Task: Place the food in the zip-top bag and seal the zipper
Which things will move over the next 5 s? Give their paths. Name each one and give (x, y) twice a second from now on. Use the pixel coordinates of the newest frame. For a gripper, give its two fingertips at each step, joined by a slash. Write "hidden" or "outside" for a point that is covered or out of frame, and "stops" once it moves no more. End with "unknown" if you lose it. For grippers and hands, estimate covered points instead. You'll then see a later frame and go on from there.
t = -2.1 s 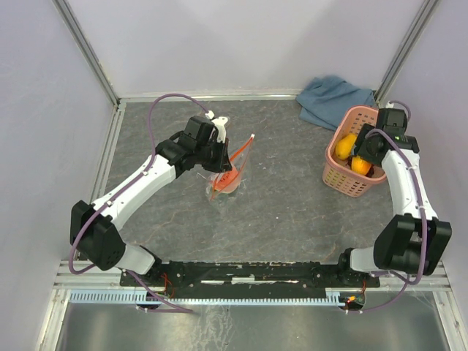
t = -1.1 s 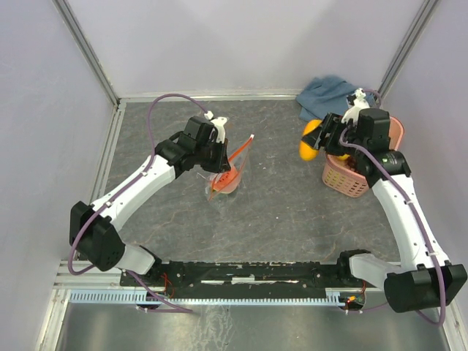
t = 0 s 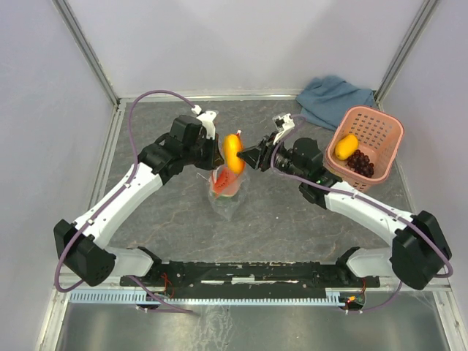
orange mango: (234, 154) (234, 185) stops
bumpy green fruit: hidden hidden hidden hidden hidden hidden hidden hidden (345, 156) (327, 147) (278, 142)
robot's right gripper: (237, 154)/(242, 151) (238, 163)/(245, 159) (255, 157)/(269, 151) (310, 149)/(332, 148) (343, 146)/(363, 155) (334, 160)/(352, 171) (328, 171)/(346, 182) (327, 171)/(345, 182) (339, 156)/(358, 167) (322, 143)/(343, 150) (265, 147)/(282, 142)

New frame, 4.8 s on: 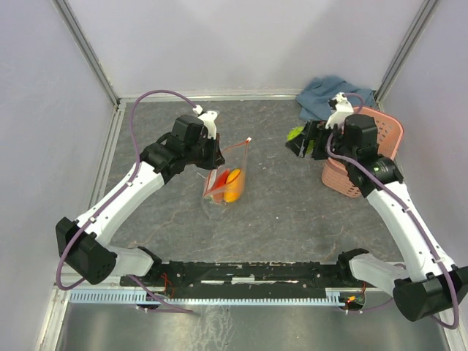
bumpy green fruit: (298, 138) (241, 150) (236, 161) (236, 166) (232, 176) (228, 188) (225, 192) stops
robot's right gripper: (288, 143)/(307, 142) (232, 159)/(246, 149) (228, 171)/(242, 162) (228, 176)/(243, 166) (230, 173)/(247, 163) (243, 165)/(260, 160) (248, 152)/(248, 152) (253, 157)/(253, 157) (270, 146)/(280, 143) (333, 129)/(353, 132) (354, 134)/(368, 143)

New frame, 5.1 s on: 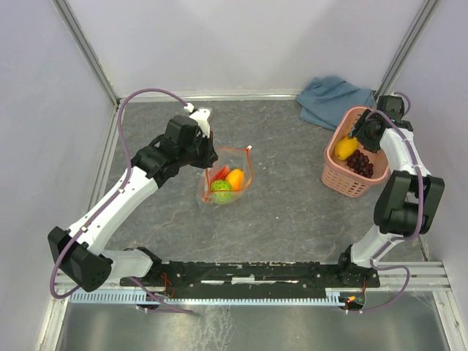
robot's right gripper: (351, 137)/(365, 147) (344, 140)/(357, 151) (337, 143)/(349, 154) (344, 143)/(351, 150) (348, 139)/(360, 150) (340, 139)/(352, 152) (341, 138)/(351, 148) (344, 136)/(357, 147) (346, 133)/(360, 145) (345, 129)/(357, 143) (346, 129)/(355, 140)

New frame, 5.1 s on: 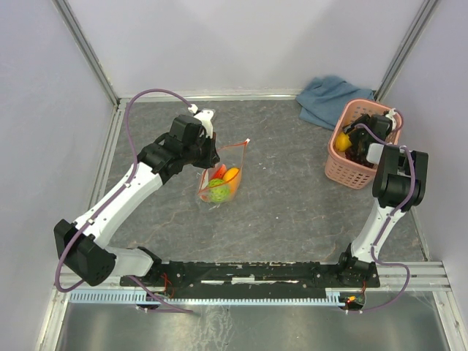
red watermelon slice: (215, 180) (215, 180) (216, 181) (217, 181) (218, 182) (219, 183) (219, 183) (217, 187) stops
yellow mango: (345, 139) (348, 136) (359, 128) (332, 122) (278, 131) (241, 144) (237, 156) (237, 168) (230, 177) stops
robot's right gripper: (345, 129)/(355, 140) (348, 124)/(359, 135) (359, 115)/(372, 125) (325, 111)/(340, 115) (268, 126)/(280, 118) (230, 145)/(238, 132) (228, 162)/(234, 146) (230, 177)/(233, 156) (235, 174)/(239, 150) (262, 154)/(280, 137) (321, 139)/(346, 136)

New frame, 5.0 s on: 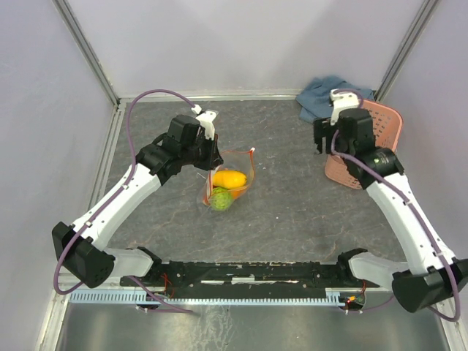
dark red grape bunch: hidden (360, 156) (360, 156) (360, 156) (358, 156) (356, 155) (354, 154) (358, 148) (364, 138) (331, 126) (288, 115)
robot's right gripper: (318, 139)/(343, 135) (355, 142)/(375, 147) (351, 144)/(371, 152) (348, 149)/(369, 157) (346, 152)/(364, 158) (349, 154)/(353, 156) (349, 155)/(352, 156) (360, 142)/(362, 144) (367, 130)/(369, 131) (337, 109)/(339, 110) (288, 106)/(290, 106)

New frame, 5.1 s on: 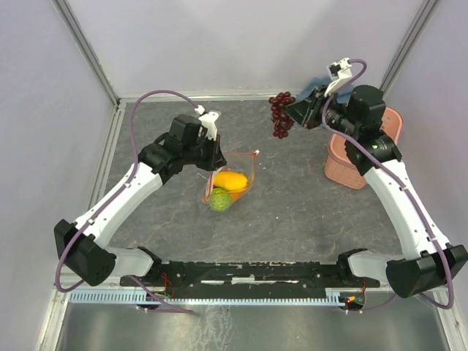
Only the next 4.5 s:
yellow mango: (230, 181) (230, 181) (231, 181) (232, 181) (232, 182) (232, 187) (233, 188) stops
dark red grape bunch: (282, 114) (246, 136) (236, 156) (241, 161) (241, 168) (233, 178) (233, 181) (236, 183) (235, 184) (233, 185)
robot's right gripper: (284, 107)/(285, 107) (247, 131)/(248, 130) (238, 153)/(239, 151) (243, 160)/(243, 158) (242, 171)/(242, 169) (231, 182)/(230, 178) (234, 179)/(234, 162) (262, 162)/(264, 146) (257, 172)/(256, 160) (255, 168)/(255, 168)

